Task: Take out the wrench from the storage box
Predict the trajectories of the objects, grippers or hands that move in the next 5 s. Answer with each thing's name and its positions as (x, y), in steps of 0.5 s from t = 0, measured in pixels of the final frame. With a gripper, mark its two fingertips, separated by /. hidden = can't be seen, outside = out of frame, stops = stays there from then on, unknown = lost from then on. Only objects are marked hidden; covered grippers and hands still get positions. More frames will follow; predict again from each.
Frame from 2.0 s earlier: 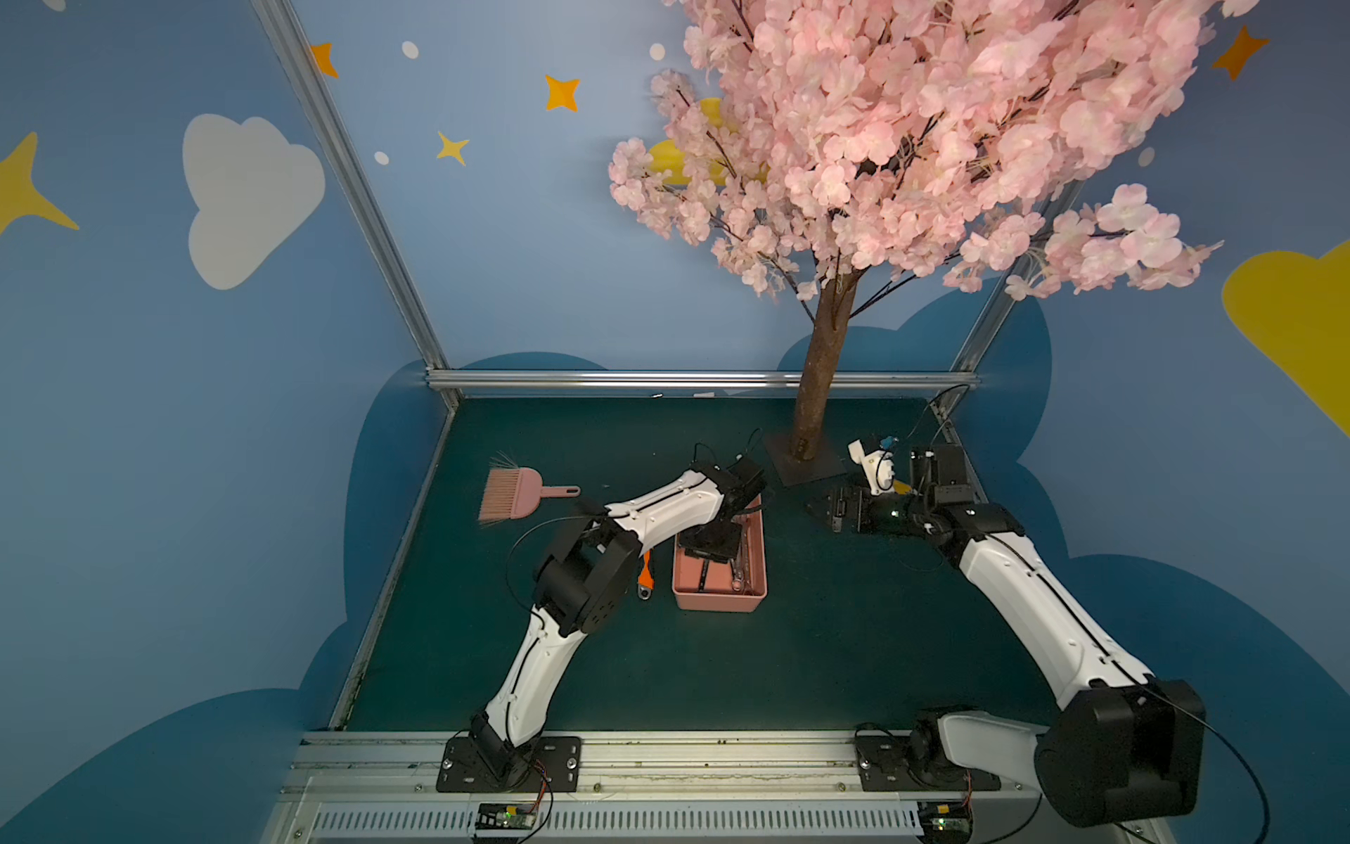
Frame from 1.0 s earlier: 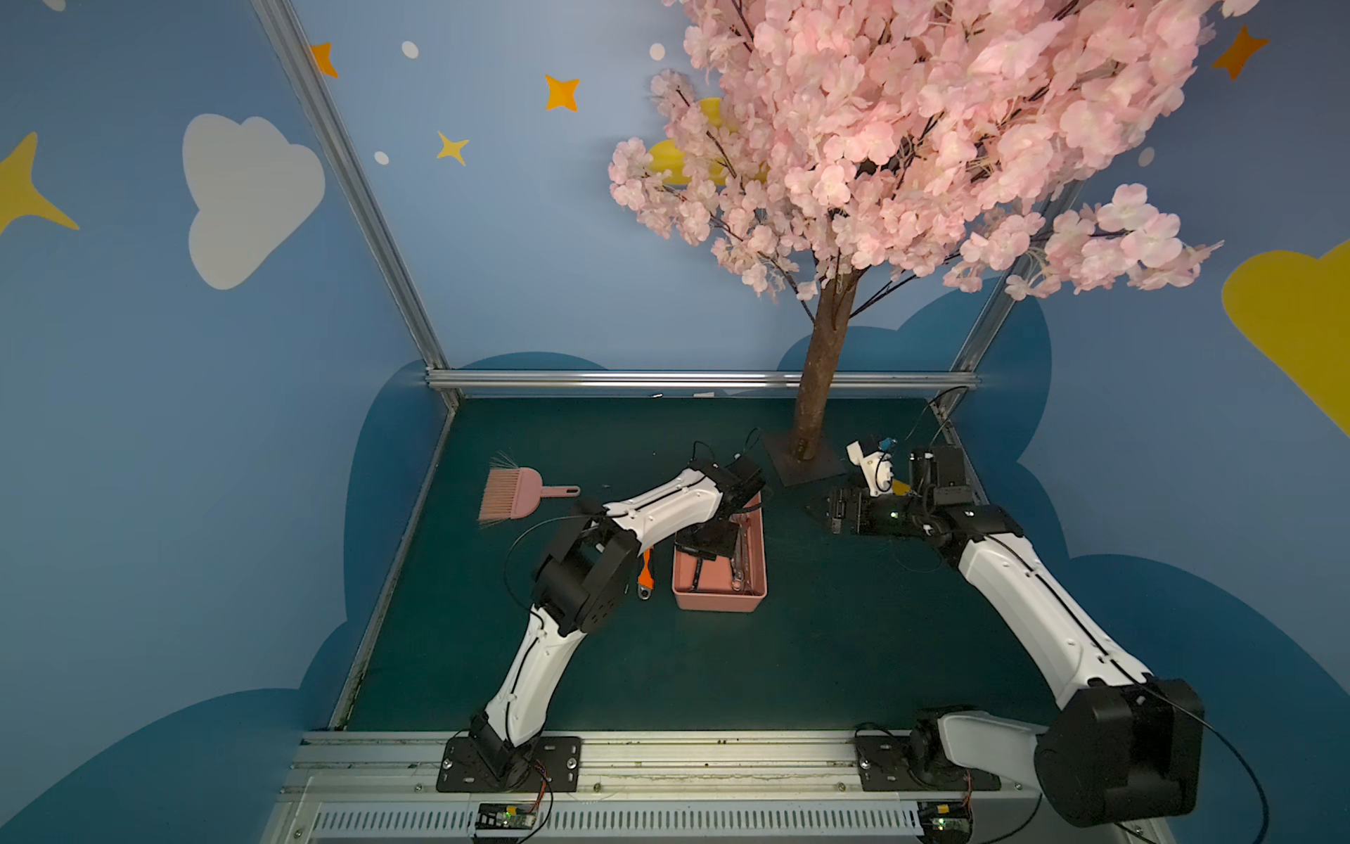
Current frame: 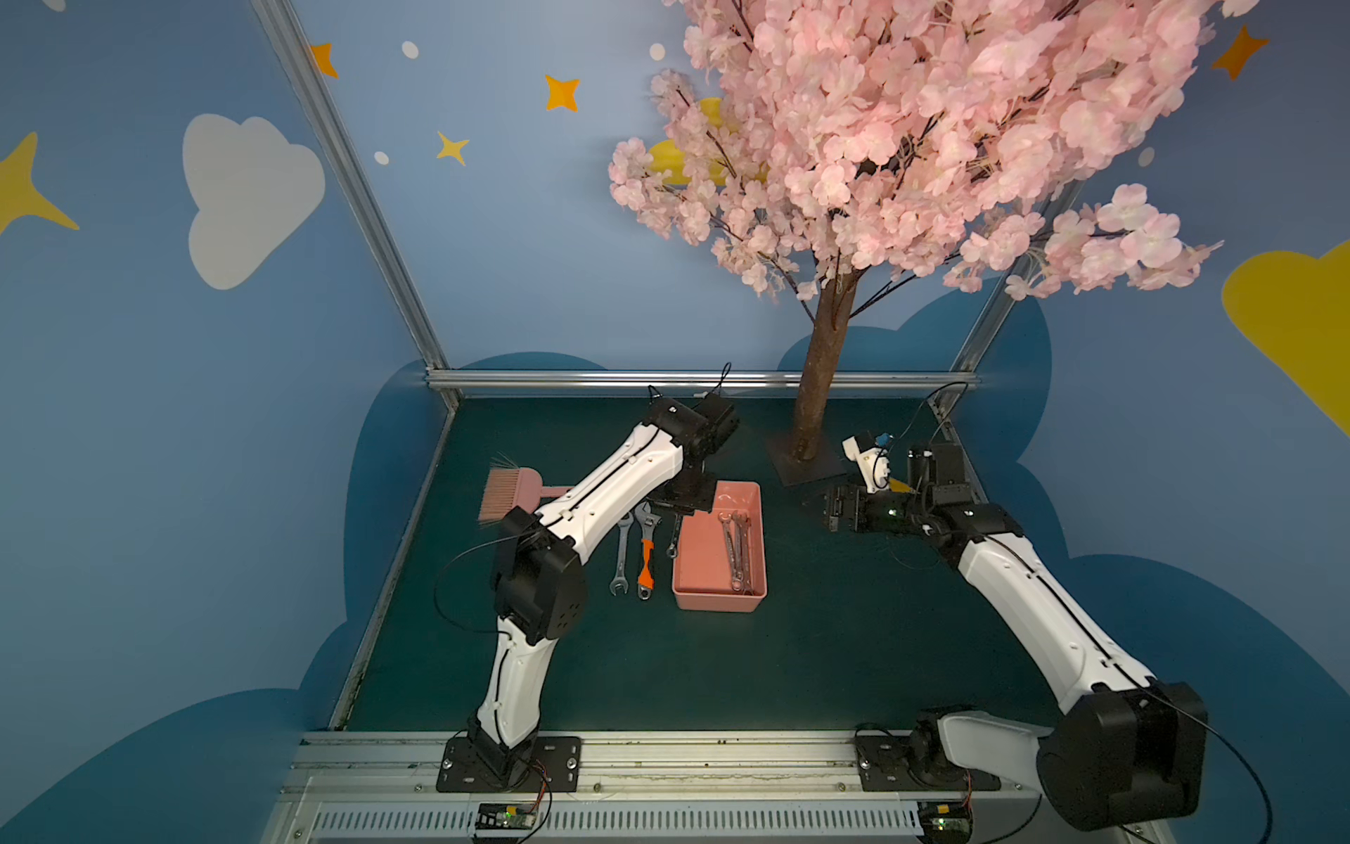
small silver wrench: (679, 519) (610, 545) stops
left gripper: (675, 513)/(688, 515) (604, 536)/(616, 539) (597, 543)/(610, 543) (593, 544)/(613, 546) (642, 515)/(657, 503) (665, 525)/(678, 514) stops
right gripper: (827, 530)/(825, 496) (809, 532)/(805, 494) (800, 527)/(795, 490) (791, 523)/(787, 488) (736, 539)/(724, 519) (722, 554)/(737, 549) (721, 555)/(738, 552) (720, 553)/(735, 551) (719, 553)/(733, 551) (722, 550)/(735, 548) (733, 533)/(746, 531)

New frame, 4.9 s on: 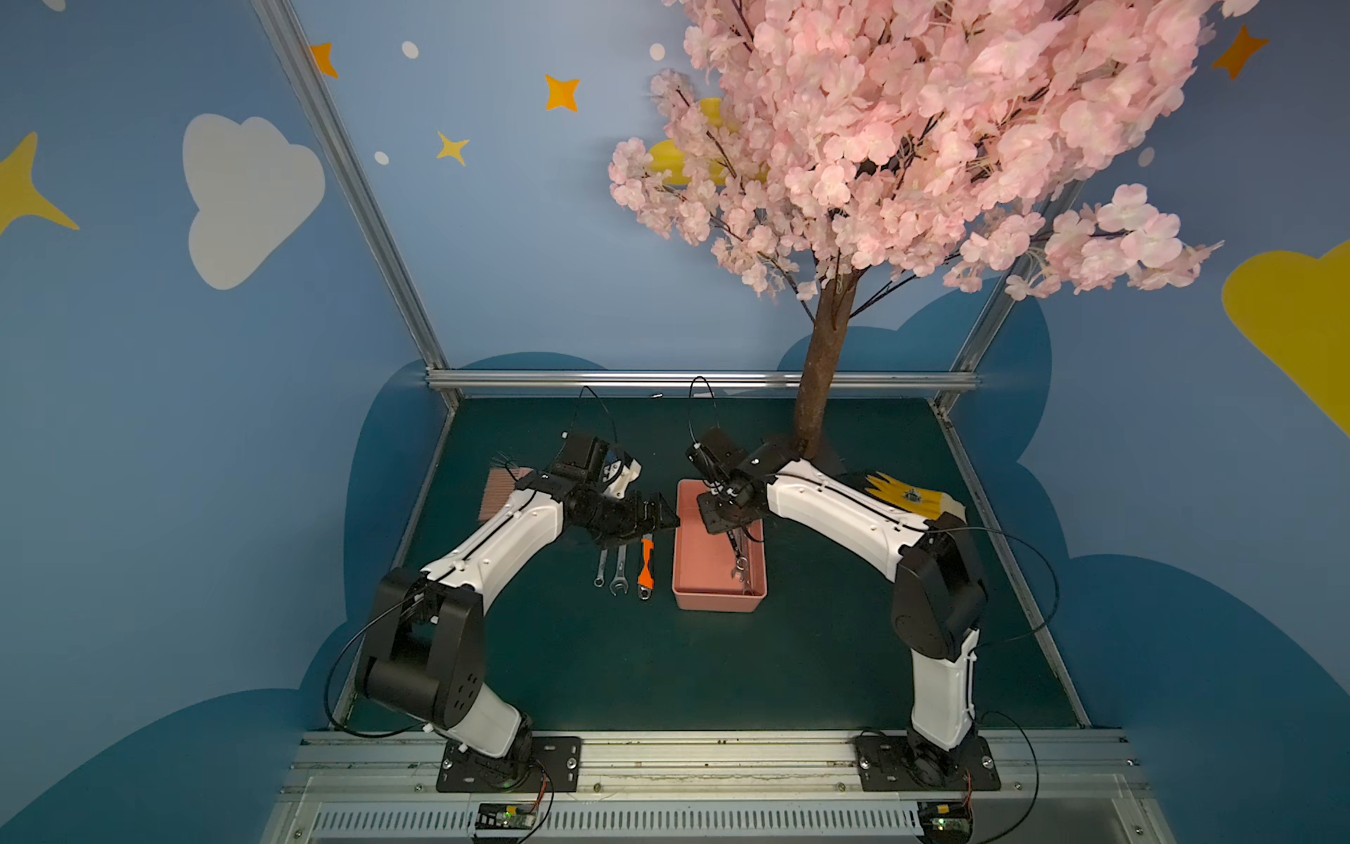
silver combination wrench: (732, 536) (789, 530) (795, 551) (789, 557) stops
left gripper: (667, 527)/(681, 519) (688, 525)/(707, 517) (690, 525)/(709, 519) (688, 530)/(707, 524) (681, 529)/(699, 523) (673, 529)/(689, 523) (665, 532)/(680, 525) stops
right gripper: (726, 534)/(738, 532) (780, 527)/(793, 525) (789, 546)/(802, 544) (783, 550)/(799, 547) (751, 539)/(768, 536) (731, 539)/(748, 535) (730, 550)/(747, 548) stops

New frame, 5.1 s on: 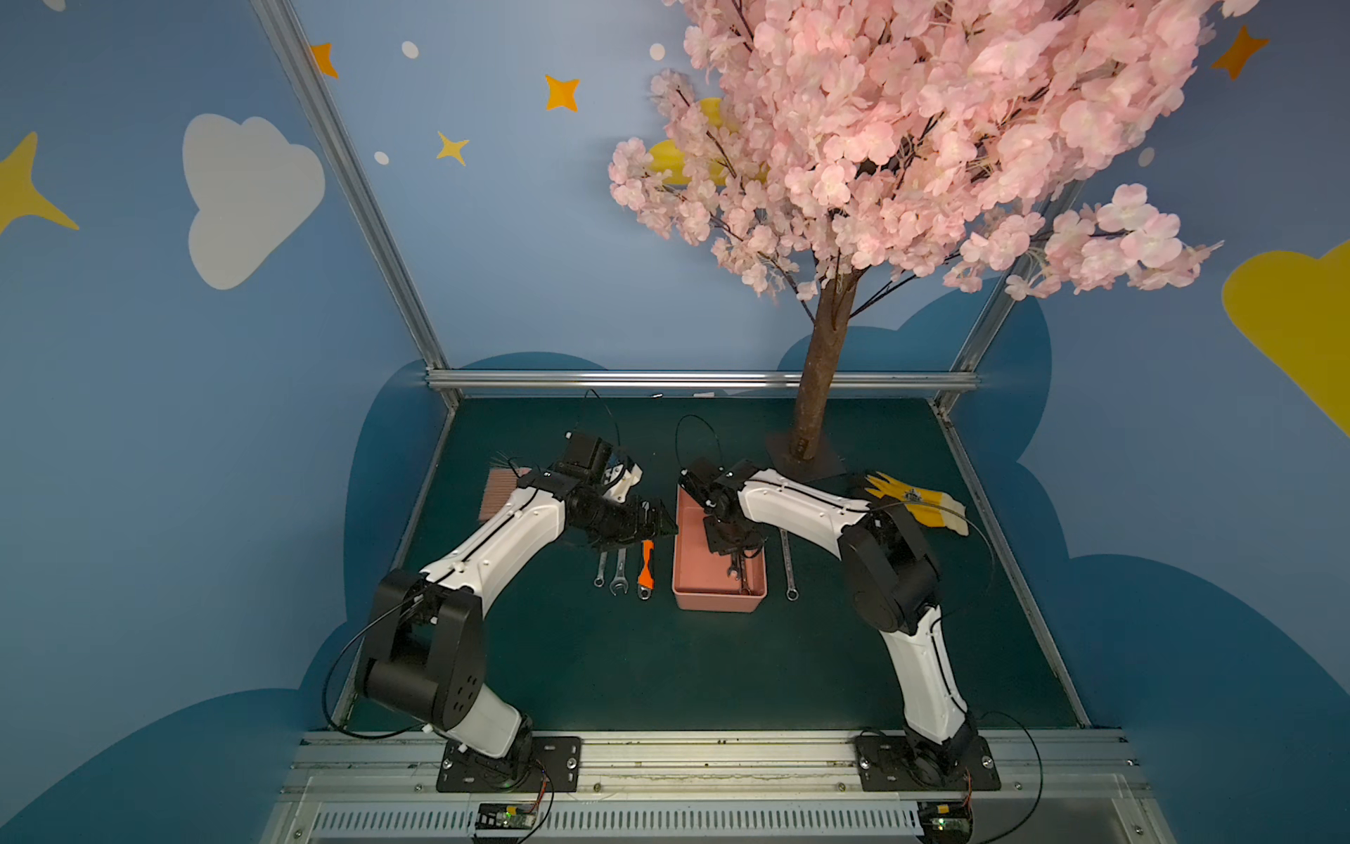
silver combination wrench: (742, 553) (736, 555) (715, 555) (720, 555) (723, 554) (726, 551) (726, 547) (727, 533) (753, 529) (803, 551) (809, 559)
silver open-end wrench: (736, 542) (730, 542) (713, 540) stops
right gripper: (732, 553)/(747, 551) (726, 549)/(740, 546) (707, 551)/(721, 549) (712, 549)/(726, 547) (716, 550)/(730, 548) (719, 550)/(732, 548) (719, 547)/(732, 544) (721, 532)/(734, 529) (747, 528)/(759, 526) (797, 548)/(809, 547) (802, 553)/(816, 553)

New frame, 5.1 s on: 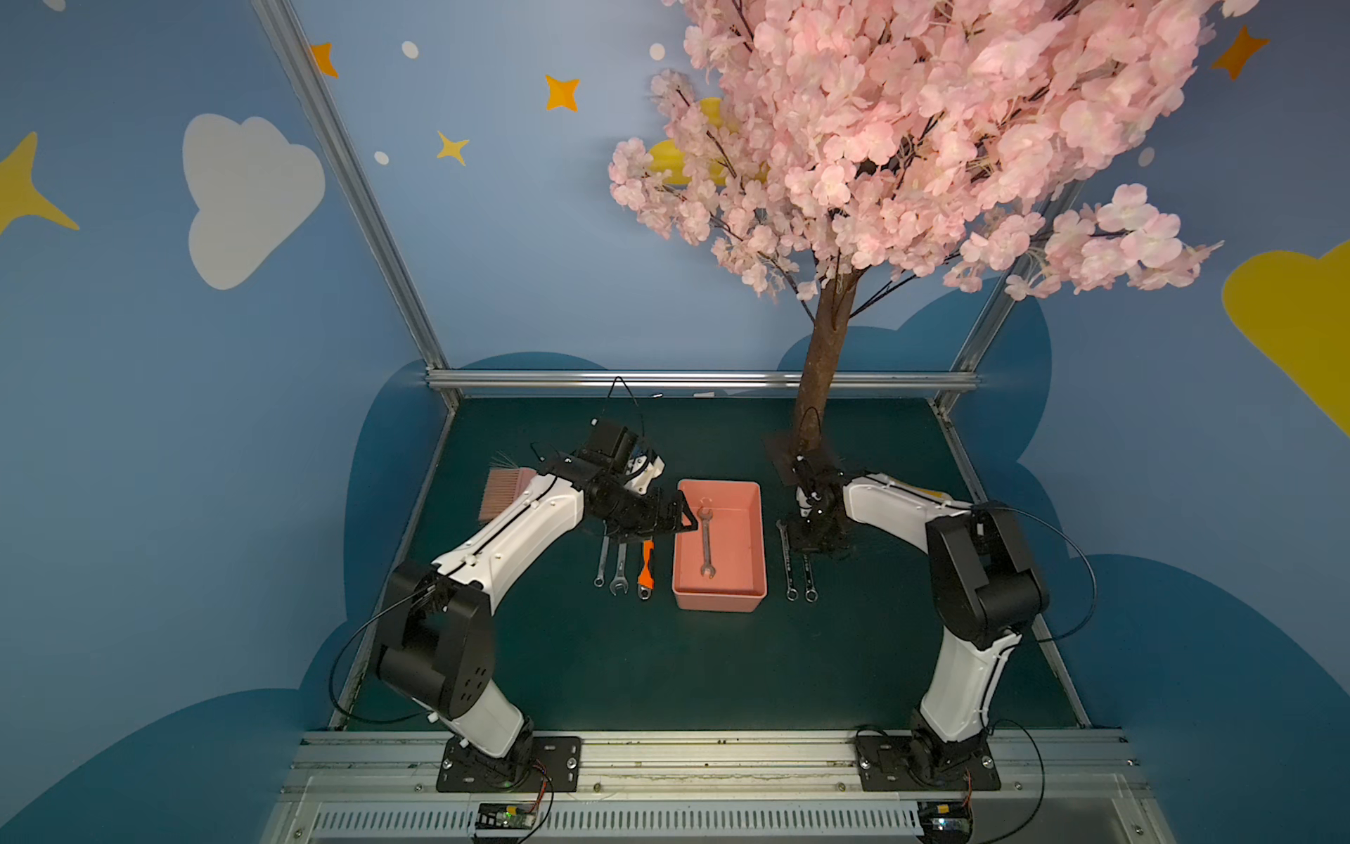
silver open-end wrench: (707, 540) (707, 540) (707, 540) (707, 540) (706, 540) (705, 540) (706, 538) (712, 531) (732, 519) (779, 533) (829, 561)
left gripper: (681, 532)/(698, 525) (672, 533)/(689, 527) (656, 533)/(673, 526) (649, 535)/(666, 529) (650, 537)/(667, 531) (650, 538)/(667, 532) (650, 538)/(667, 532) (650, 538)/(667, 532) (670, 533)/(688, 525) (687, 530)/(706, 522) (694, 530)/(713, 523)
right gripper: (799, 553)/(814, 553) (769, 536)/(786, 535) (710, 532)/(726, 530) (698, 538)/(715, 536) (698, 547)/(713, 545) (698, 555)/(711, 553) (700, 553)/(713, 551) (709, 548)/(722, 546) (729, 536)/(741, 534) (770, 545)/(783, 542) (814, 568)/(827, 563)

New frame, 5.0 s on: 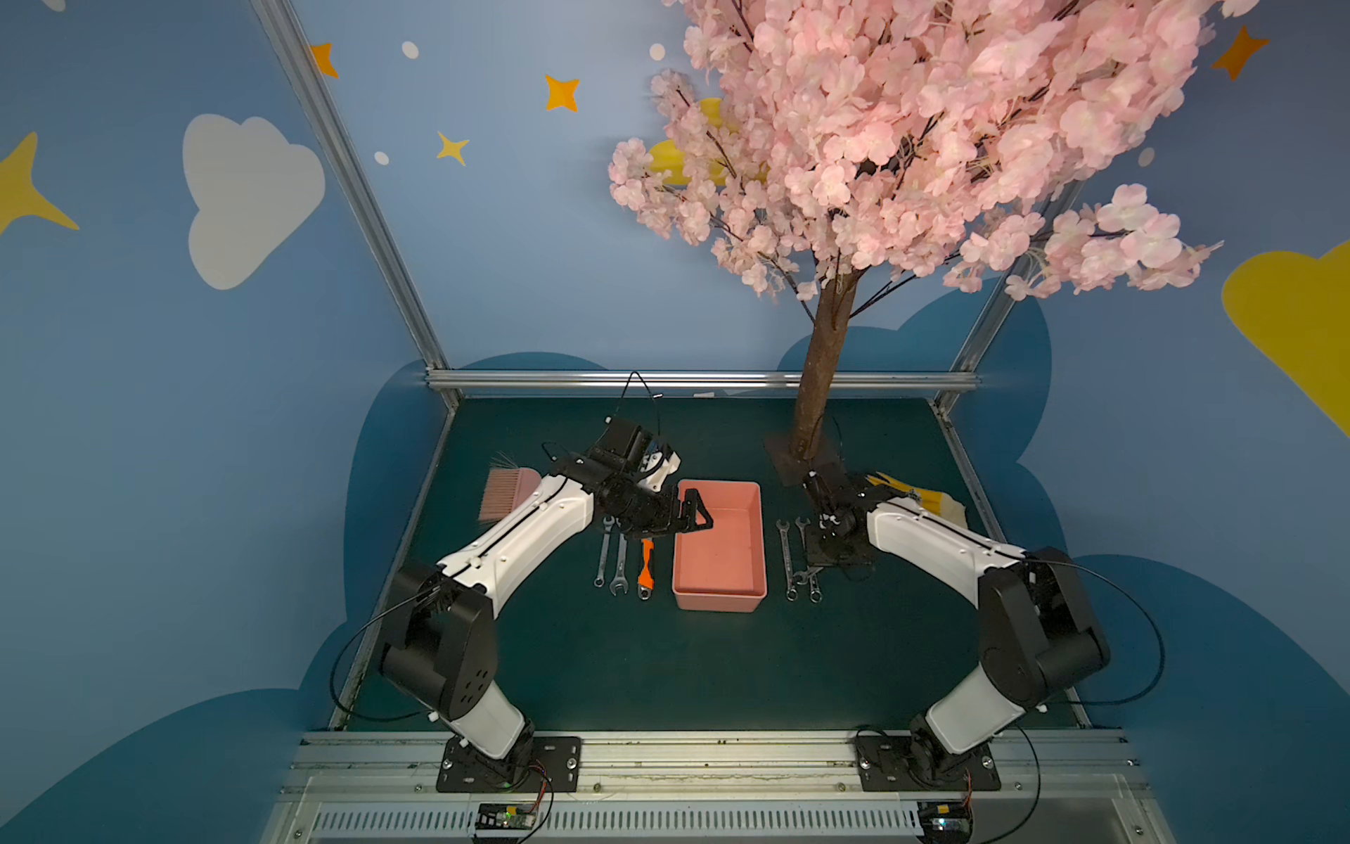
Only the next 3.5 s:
left gripper: (694, 530)/(713, 523) (693, 533)/(712, 528) (690, 537)/(709, 533) (690, 536)/(708, 533) (690, 538)/(707, 536) (688, 538)/(707, 536) (683, 538)/(700, 534) (590, 527)/(594, 493)
right gripper: (814, 568)/(827, 563) (816, 567)/(829, 563) (817, 565)/(830, 561) (821, 562)/(834, 560) (823, 557)/(835, 555) (825, 559)/(837, 557) (823, 555)/(840, 555) (865, 546)/(871, 518)

